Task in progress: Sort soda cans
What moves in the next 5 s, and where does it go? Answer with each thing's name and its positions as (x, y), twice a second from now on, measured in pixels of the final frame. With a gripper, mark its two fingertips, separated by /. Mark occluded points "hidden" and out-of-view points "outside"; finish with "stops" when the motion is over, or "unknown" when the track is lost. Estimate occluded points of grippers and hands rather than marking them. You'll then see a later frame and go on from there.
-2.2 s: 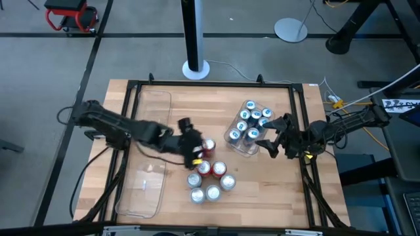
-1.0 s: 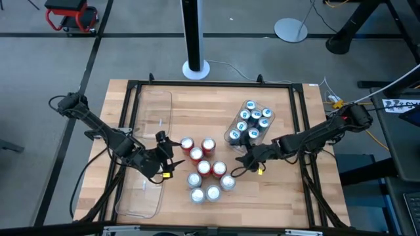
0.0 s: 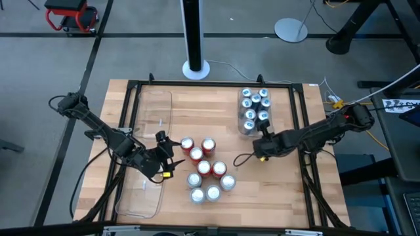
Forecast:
clear plastic bin: (153, 115) (153, 115) (153, 115) (153, 115) (152, 114) (149, 110) (169, 106) (193, 102) (198, 102) (200, 102) (201, 102)
robot's left gripper: (182, 144)/(185, 159) (182, 144)/(186, 158) (176, 134)/(182, 147) (166, 124)/(171, 135) (157, 124)/(161, 135) (162, 131)/(162, 132) (175, 118)/(175, 118) (201, 111)/(201, 111) (208, 122)/(208, 122) (214, 117)/(214, 121) (206, 117)/(207, 125)
robot's right gripper: (261, 139)/(257, 126) (263, 132)/(259, 119) (259, 133)/(254, 120) stops

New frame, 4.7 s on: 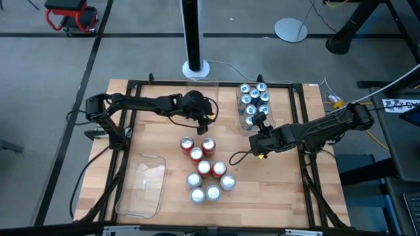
red soda can: (187, 146) (187, 146) (187, 146) (187, 146) (187, 146) (187, 146) (187, 146) (187, 146) (184, 142) (195, 111) (203, 84)
robot's left gripper: (214, 115)/(215, 121) (194, 126)/(194, 134) (185, 140)/(184, 149) (188, 137)/(188, 147) (185, 131)/(186, 148) (187, 131)/(185, 148) (190, 137)/(187, 152) (188, 139)/(186, 151) (184, 134)/(183, 146) (191, 103)/(193, 116) (196, 80)/(202, 91)
robot's right gripper: (258, 131)/(252, 118) (256, 133)/(250, 120) (255, 130)/(249, 117) (253, 126)/(248, 114) (254, 125)/(250, 113) (255, 117)/(254, 104) (254, 113)/(253, 99) (254, 113)/(253, 99) (253, 114)/(251, 101) stops

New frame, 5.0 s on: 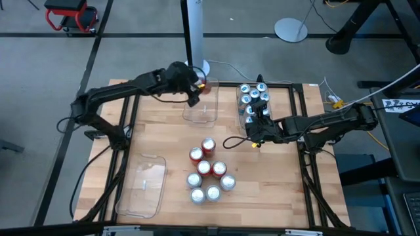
red soda can: (203, 84) (206, 85) (208, 88) stops
robot's left gripper: (196, 80)/(202, 91) (204, 79)/(209, 89) (202, 84)/(208, 93) (205, 85)/(210, 94) (204, 83)/(211, 95) (197, 79)/(203, 93) (198, 122)/(196, 138) (200, 144)/(194, 160) (201, 147)/(196, 163) stops

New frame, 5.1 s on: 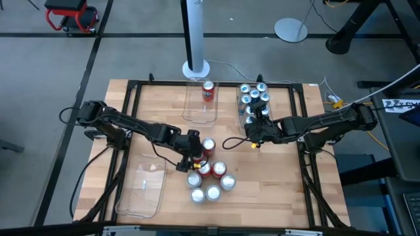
red soda can: (198, 155) (195, 142) (193, 129) (194, 116) (195, 103) (196, 91) stops
robot's left gripper: (201, 149)/(197, 163) (198, 147)/(195, 160) (193, 125)/(192, 140) (186, 82)/(192, 95) (189, 74)/(196, 84) (191, 80)/(198, 89) (193, 81)/(199, 90) (192, 78)/(200, 88) (192, 74)/(199, 86) (205, 114)/(203, 130) (210, 131)/(206, 146)

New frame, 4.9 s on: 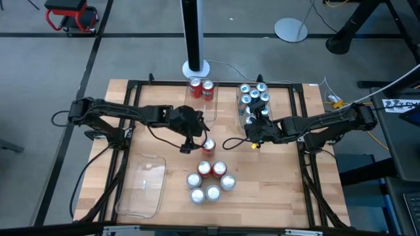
red soda can: (209, 147) (209, 147) (209, 147) (208, 141) (203, 116) (195, 96) (195, 98) stops
robot's left gripper: (210, 131)/(205, 146) (212, 137)/(208, 151) (215, 139)/(210, 153) (216, 141)/(212, 152) (209, 113)/(209, 127) (193, 86)/(199, 96) (195, 91)/(201, 101) (194, 92)/(201, 102) (194, 92)/(200, 102) (192, 88)/(200, 99) (199, 106)/(198, 122)

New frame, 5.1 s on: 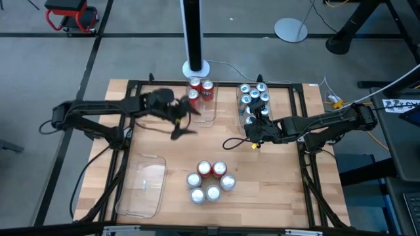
red soda can: (219, 170) (219, 170) (219, 170) (219, 170) (219, 169) (220, 168) (221, 167) (222, 165) (222, 163) (222, 157) (222, 150)
robot's left gripper: (201, 116)/(198, 132) (211, 143)/(203, 159) (217, 148)/(212, 165) (223, 153)/(219, 170) (223, 157)/(218, 173) (225, 156)/(221, 172) (224, 155)/(220, 170) (224, 157)/(221, 169) (224, 156)/(221, 166) (224, 142)/(223, 152) (224, 138)/(223, 151)

